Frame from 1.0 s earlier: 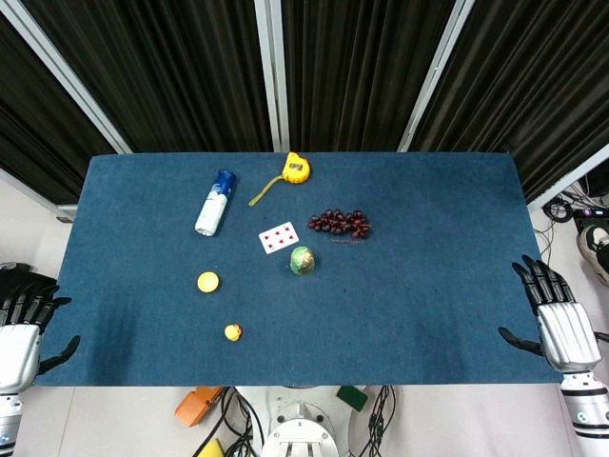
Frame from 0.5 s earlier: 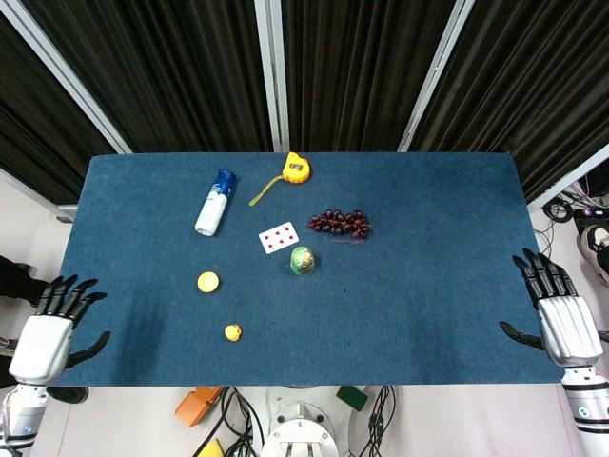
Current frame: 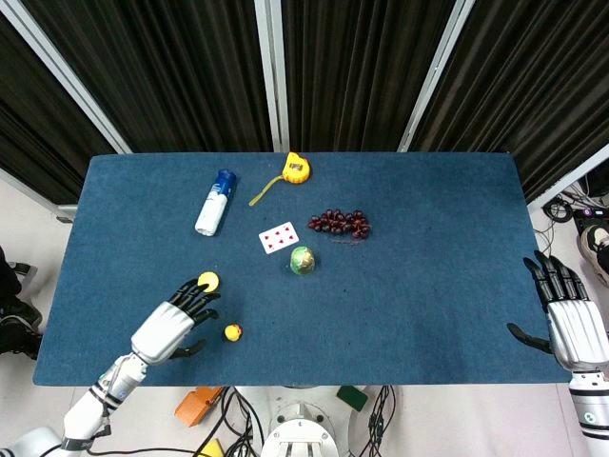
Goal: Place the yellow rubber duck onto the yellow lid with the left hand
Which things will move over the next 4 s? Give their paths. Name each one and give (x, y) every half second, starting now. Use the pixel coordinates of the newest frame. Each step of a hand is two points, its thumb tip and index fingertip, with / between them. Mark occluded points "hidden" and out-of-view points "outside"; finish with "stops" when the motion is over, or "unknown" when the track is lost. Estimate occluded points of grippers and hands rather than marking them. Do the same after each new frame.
yellow rubber duck: (233, 332) (233, 332) (233, 332) (229, 322) (213, 277) (204, 279) stops
left robot hand: (205, 342)/(218, 316) (225, 341)/(238, 319) (226, 340)/(239, 321) (223, 330)/(234, 312) (208, 286)/(215, 267) (200, 288)/(206, 268) (202, 288)/(208, 269) (202, 290)/(209, 269) (189, 282)/(197, 255)

